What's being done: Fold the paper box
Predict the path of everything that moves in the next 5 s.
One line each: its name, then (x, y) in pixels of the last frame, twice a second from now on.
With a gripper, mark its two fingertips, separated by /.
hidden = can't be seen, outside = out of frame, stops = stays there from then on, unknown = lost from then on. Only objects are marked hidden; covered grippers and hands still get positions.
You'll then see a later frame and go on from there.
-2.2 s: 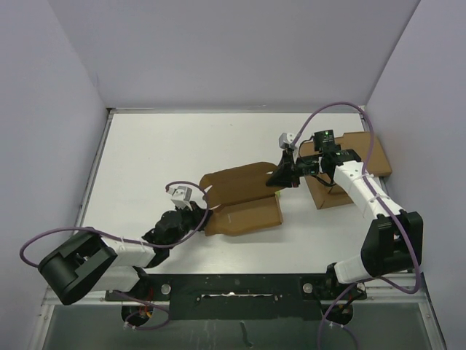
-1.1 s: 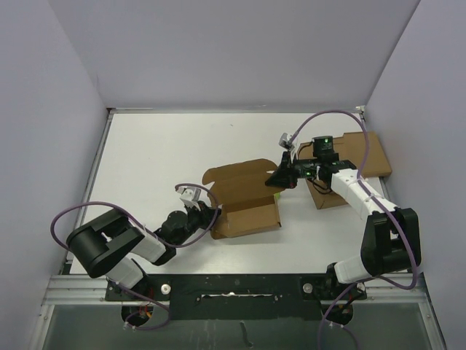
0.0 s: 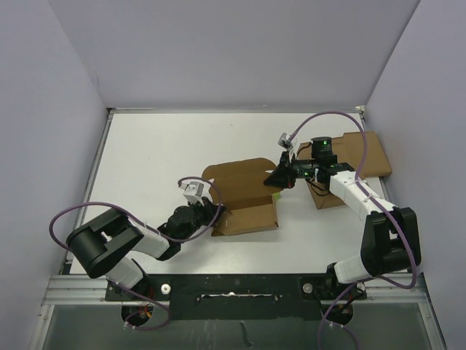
robot's left gripper: (223, 206)/(225, 207) (217, 206)/(222, 207) (213, 225)/(215, 226) (213, 232)/(214, 232) (220, 224)/(221, 224) (223, 218)/(225, 219) (203, 216)/(213, 218) (198, 223)/(210, 225) (205, 217)/(207, 217) stops

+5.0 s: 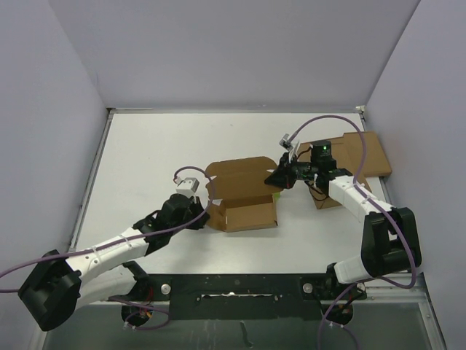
robot's left gripper: (208, 215)/(209, 215) (210, 212)/(211, 212) (216, 206)/(218, 206) (206, 208)/(217, 207) (195, 204)/(205, 201) (188, 213)/(192, 212) (199, 218)/(203, 216) (205, 215)/(209, 213) (207, 215)/(212, 213) (207, 215)/(212, 213) (211, 215)/(217, 212)

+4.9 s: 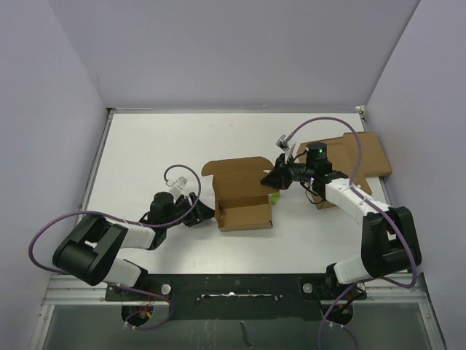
brown cardboard box with open lid: (242, 193) (241, 194) (239, 194) (241, 191) (252, 185) (256, 183) (257, 182) (253, 184) (248, 186) stops
robot's left gripper: (211, 215)/(217, 212) (205, 212)/(213, 209) (190, 208)/(201, 204) (178, 146)/(185, 152) (194, 114)/(183, 136) (233, 135)/(221, 180) (227, 144)/(224, 193) (193, 188)/(216, 201) (178, 210)/(196, 207) (194, 208)/(207, 204) (207, 206)/(208, 206)
robot's right gripper: (261, 181)/(262, 181) (261, 182)/(262, 181) (261, 183)/(261, 182) (267, 180)/(267, 179) (279, 175)/(279, 174) (282, 174)/(282, 173) (281, 174)/(282, 173) (277, 175)/(277, 174) (273, 177)/(273, 176) stops

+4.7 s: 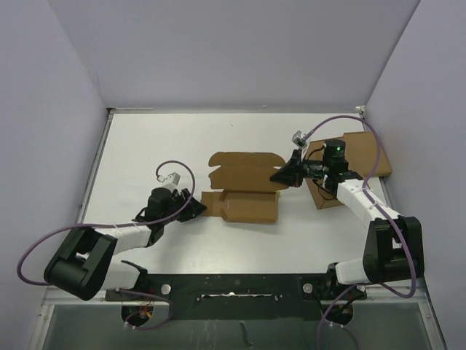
robot's left gripper: (199, 208)/(205, 207) (210, 205)/(211, 205) (212, 201)/(213, 201) (213, 199)/(215, 200) (213, 199)/(216, 199) (206, 195)/(213, 195) (191, 192)/(197, 190) (203, 203)/(210, 201) (209, 202)/(216, 201) (216, 204)/(223, 203) (219, 206)/(226, 205)

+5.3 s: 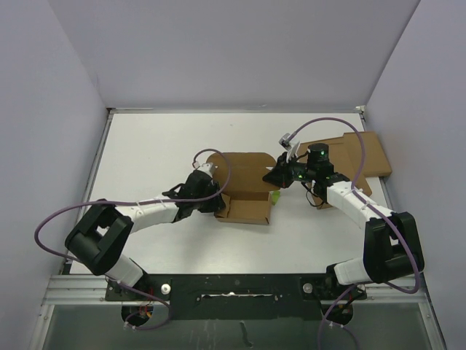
brown cardboard box with open lid: (243, 188) (242, 189) (241, 189) (241, 190) (240, 193) (241, 198) (240, 201) (239, 201) (236, 197) (224, 189) (218, 185)
robot's left gripper: (217, 206)/(224, 205) (217, 210)/(219, 210) (214, 208)/(219, 209) (209, 198)/(223, 199) (185, 189)/(208, 195) (188, 191)/(206, 201) (193, 192)/(207, 202) (206, 194)/(208, 196) (206, 190)/(206, 191) (194, 186)/(194, 187) (191, 187)/(192, 187)
robot's right gripper: (263, 178)/(264, 177) (263, 178)/(264, 178) (262, 179)/(263, 178) (262, 179)/(262, 178) (261, 183)/(262, 182) (263, 185)/(263, 184) (263, 188)/(263, 186) (263, 188)/(263, 187) (264, 189)/(263, 182) (275, 182)/(279, 168) (278, 210)/(274, 185)

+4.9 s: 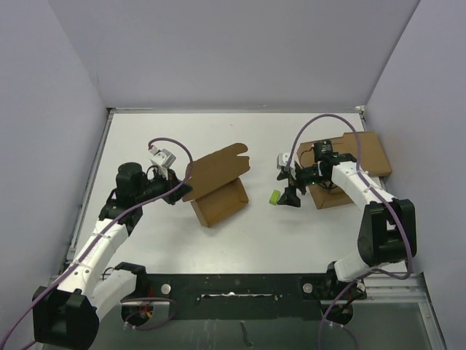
brown cardboard box with open lid: (218, 185) (218, 186) (220, 191) (222, 196) (223, 201) (222, 203) (220, 201) (217, 194) stops
small green block: (275, 197) (275, 197) (274, 198) (274, 199) (275, 199) (277, 195) (265, 192) (246, 192) (242, 190) (240, 187) (238, 184)
robot's left gripper: (191, 186)/(192, 187) (191, 188)/(192, 188) (192, 192)/(193, 192) (192, 195)/(193, 195) (191, 195)/(194, 196) (183, 193)/(196, 197) (171, 184)/(190, 190) (168, 182)/(188, 188) (189, 189)/(194, 190) (206, 202)/(210, 204) (213, 212)/(216, 214)
robot's right gripper: (277, 203)/(277, 179) (280, 211)/(268, 188) (282, 210)/(271, 193) (281, 207)/(273, 194) (279, 202)/(275, 196) (282, 200)/(279, 194) (268, 191)/(266, 184) (248, 196)/(247, 189) (247, 193)/(247, 186) (243, 186)/(244, 180) (241, 188)/(242, 183)

